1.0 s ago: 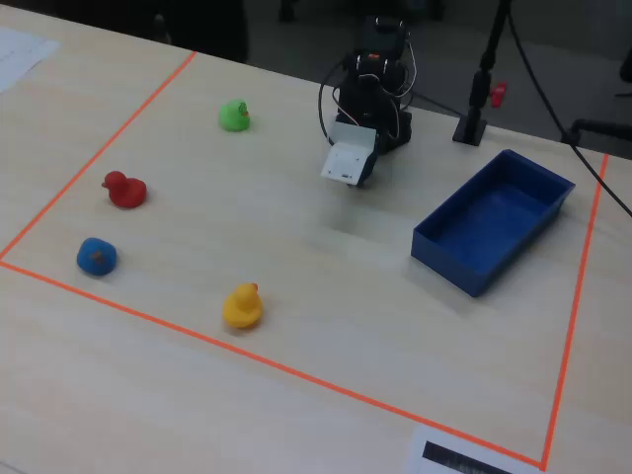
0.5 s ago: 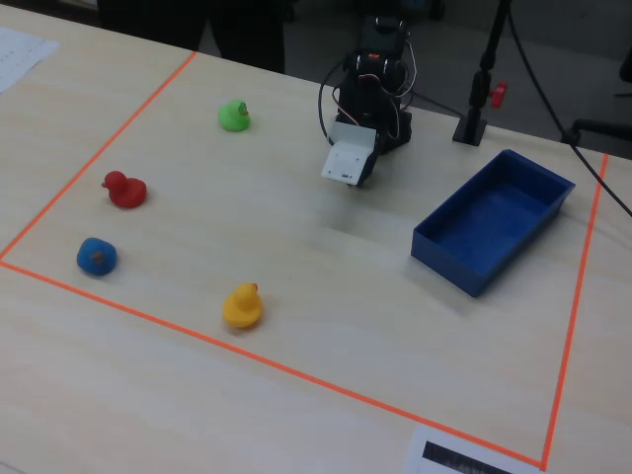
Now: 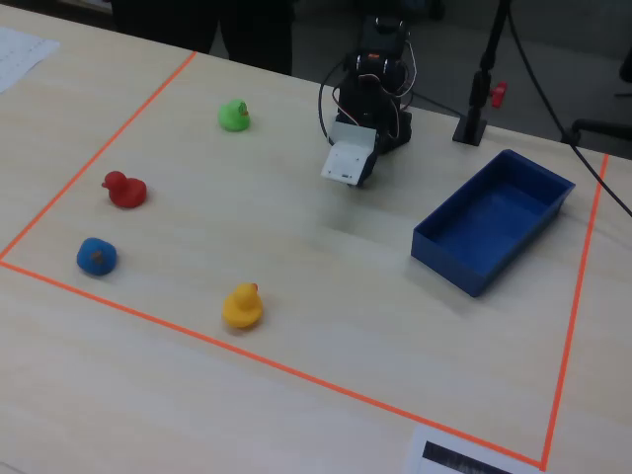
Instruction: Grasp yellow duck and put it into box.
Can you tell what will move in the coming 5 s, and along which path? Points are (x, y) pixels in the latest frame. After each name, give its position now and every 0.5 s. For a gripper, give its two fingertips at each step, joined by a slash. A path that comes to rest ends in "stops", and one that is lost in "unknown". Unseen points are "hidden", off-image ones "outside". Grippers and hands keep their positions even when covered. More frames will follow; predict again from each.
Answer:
black robot gripper: (350, 185)/(358, 187) (350, 185)/(358, 187) (350, 185)/(358, 187) (349, 185)/(358, 187) (345, 191)/(354, 192) (333, 198)/(343, 198) (309, 209)/(323, 209) (281, 239)/(304, 243) (252, 269)/(284, 278) (233, 281)/(270, 293) (221, 288)/(256, 302)

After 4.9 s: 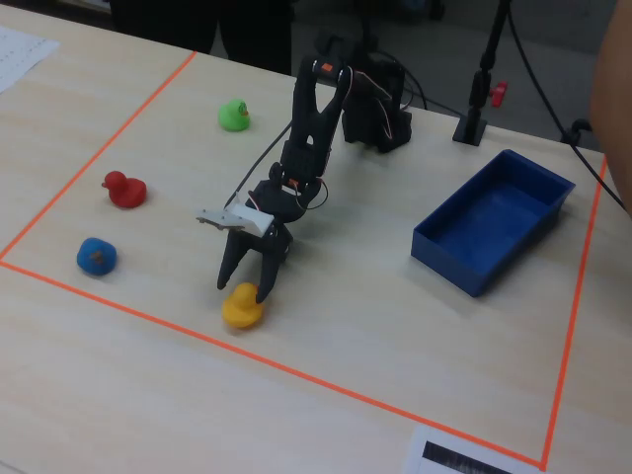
yellow rubber duck: (242, 307) (233, 303) (218, 264) (317, 238) (416, 211) (493, 201) (475, 213) (476, 226) stops
black robot gripper: (220, 287)/(259, 302) (223, 292)/(243, 303) (214, 251)/(225, 265) (312, 229)/(324, 238) (410, 208)/(422, 212) (485, 201)/(498, 201) (462, 207)/(480, 204) (435, 198)/(461, 188) (361, 189)/(373, 188) (348, 186)/(357, 187) (350, 185)/(358, 187)

